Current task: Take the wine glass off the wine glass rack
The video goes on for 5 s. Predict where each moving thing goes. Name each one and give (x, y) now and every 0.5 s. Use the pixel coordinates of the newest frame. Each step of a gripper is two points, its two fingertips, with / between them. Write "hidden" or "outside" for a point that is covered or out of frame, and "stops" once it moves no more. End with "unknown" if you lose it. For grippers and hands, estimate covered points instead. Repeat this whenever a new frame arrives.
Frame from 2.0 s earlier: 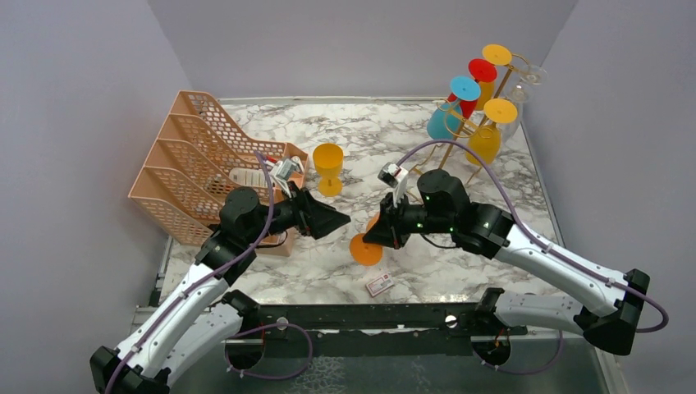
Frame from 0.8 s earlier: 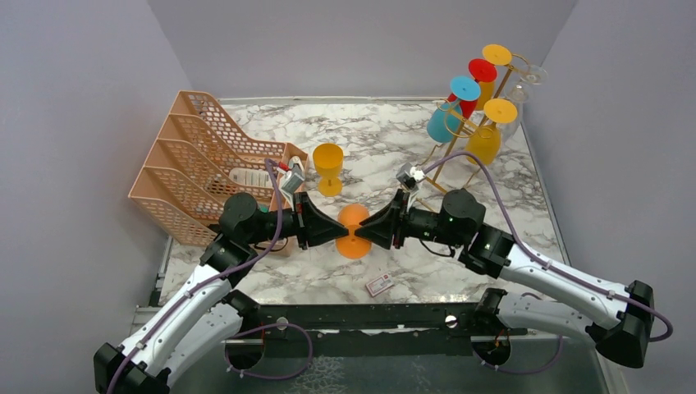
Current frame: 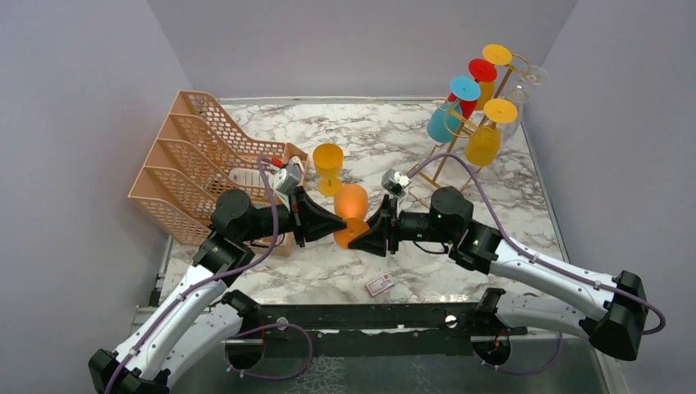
orange plastic wine glass: (351, 213) (351, 210) (361, 239) (362, 244) (364, 248) (362, 248) (354, 238) (343, 225) (317, 208) (312, 199) (315, 193)
robot's left gripper: (347, 223)/(347, 223) (342, 214)/(349, 233) (334, 200)/(353, 214) (353, 213)/(365, 222) (360, 229)/(364, 235) (362, 232)/(362, 234) (361, 234)/(361, 234) (347, 218)/(347, 218) (326, 202)/(326, 203) (327, 194)/(327, 194) (327, 187)/(327, 188)
robot's right gripper: (349, 243)/(351, 235) (353, 251)/(353, 250) (374, 279)/(374, 279) (379, 285)/(379, 285) (380, 286)/(379, 285) (379, 285)/(379, 284) (381, 289)/(378, 275) (383, 283)/(381, 262) (394, 243)/(407, 216) (400, 217)/(421, 197) (399, 215)/(421, 196)

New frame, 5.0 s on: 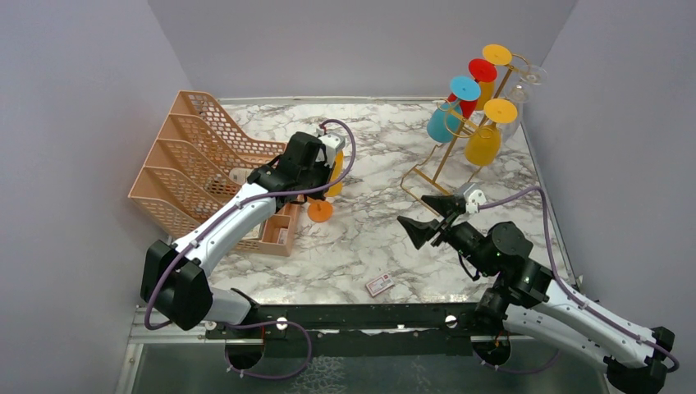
robot's left gripper: (327, 187)/(327, 188) (323, 185)/(330, 189) (311, 174)/(330, 182) (297, 184)/(324, 194) (274, 192)/(307, 200) (254, 199)/(290, 204) (243, 198)/(280, 200) (242, 198)/(279, 199) stops
robot's right gripper: (399, 215)/(421, 196) (397, 217)/(422, 197) (388, 233)/(415, 222) (412, 223)/(436, 231) (467, 181)/(488, 203) (499, 162)/(526, 186) (529, 147)/(547, 175) (523, 144)/(543, 168) (522, 133)/(535, 158) (532, 102)/(540, 120) (515, 111)/(519, 123)

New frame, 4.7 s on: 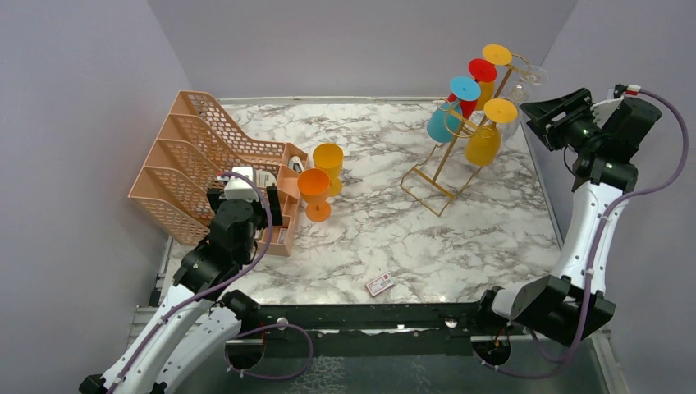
yellow plastic wine glass: (488, 134) (488, 133) (488, 133) (488, 133) (491, 132) (494, 132) (498, 134) (505, 138) (502, 144) (468, 169) (428, 205)
robot's left gripper: (237, 198)/(275, 197) (238, 198)/(275, 197) (238, 197)/(275, 196) (238, 198)/(275, 197) (237, 198)/(275, 197) (237, 198)/(275, 197) (237, 198)/(275, 197) (237, 198)/(275, 197) (237, 198)/(274, 197) (236, 198)/(274, 196) (255, 198)/(290, 199)
robot's right gripper: (523, 106)/(529, 121) (514, 110)/(517, 120) (513, 113)/(515, 120) (513, 114)/(513, 117) (512, 115)/(512, 116) (514, 116)/(514, 117) (519, 115)/(519, 116) (526, 120)/(526, 120) (525, 125)/(525, 126) (481, 159)/(481, 159) (439, 193)/(439, 193)

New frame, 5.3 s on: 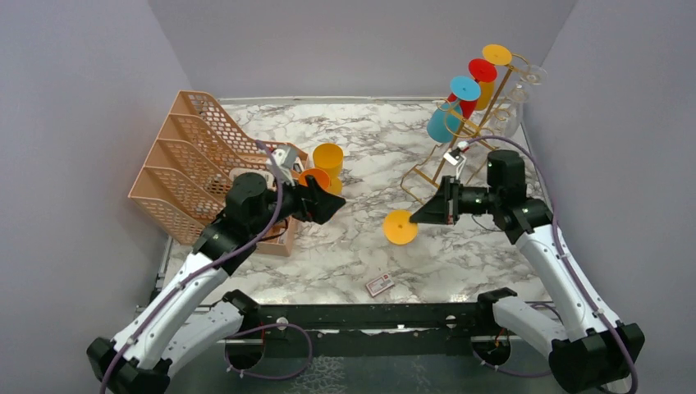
yellow plastic wine glass: (400, 226) (389, 232) (383, 231) (371, 223) (365, 217) (366, 216) (362, 220) (362, 231) (362, 238) stops
robot's left gripper: (321, 193)/(345, 200) (381, 230)/(394, 242) (387, 237)/(387, 237) (378, 232)/(378, 232) (373, 231)/(373, 231) (375, 230)/(375, 230) (351, 213)/(373, 228) (321, 179)/(350, 184) (349, 183)/(362, 193) (356, 204)/(361, 211) (355, 217)/(356, 222)
robot's right gripper: (411, 218)/(411, 218) (402, 228)/(402, 228) (400, 230)/(401, 229) (390, 243)/(391, 236) (383, 243)/(383, 239) (379, 240)/(379, 240) (375, 256)/(375, 255) (379, 271)/(379, 270) stops

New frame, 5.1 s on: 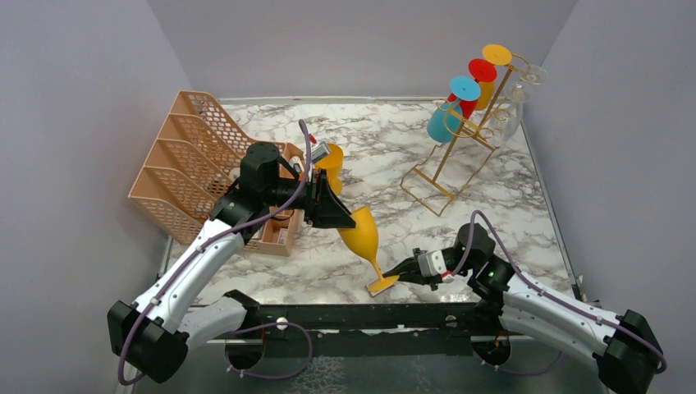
yellow plastic wine glass: (362, 241) (361, 240) (358, 231) (354, 215) (352, 206) (350, 194) (349, 188) stops
robot's left gripper: (355, 219)/(356, 223) (356, 225)/(356, 225) (355, 224)/(355, 224) (351, 205)/(351, 205) (369, 199)/(369, 199) (370, 186)/(370, 186) (368, 182)/(369, 182) (368, 182)/(368, 182) (364, 183)/(368, 185) (360, 175)/(372, 182) (327, 178)/(358, 193)
robot's right gripper: (381, 276)/(380, 276) (382, 271)/(382, 267) (384, 271)/(384, 252) (389, 268)/(392, 239) (397, 224)/(418, 204) (404, 217)/(426, 204) (406, 215)/(429, 204) (406, 215)/(429, 205) (407, 215)/(430, 205) (407, 215)/(431, 207) (423, 214)/(453, 219)

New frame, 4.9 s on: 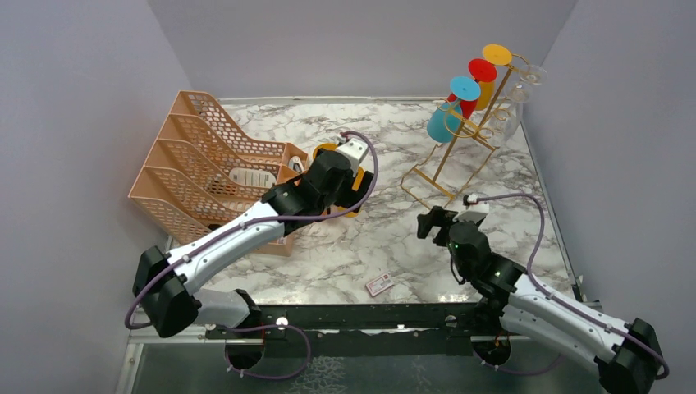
robot's left gripper: (333, 177)/(362, 192) (290, 166)/(324, 173) (257, 176)/(294, 176) (253, 179)/(289, 177) stops
robot's right gripper: (421, 214)/(451, 219) (459, 179)/(485, 196) (492, 143)/(513, 167) (526, 92)/(552, 115) (544, 89)/(559, 107) (527, 93)/(534, 105) (525, 94)/(528, 99) (524, 93)/(527, 99) (526, 94)/(527, 97) (529, 94)/(529, 95) (534, 90)/(534, 91)

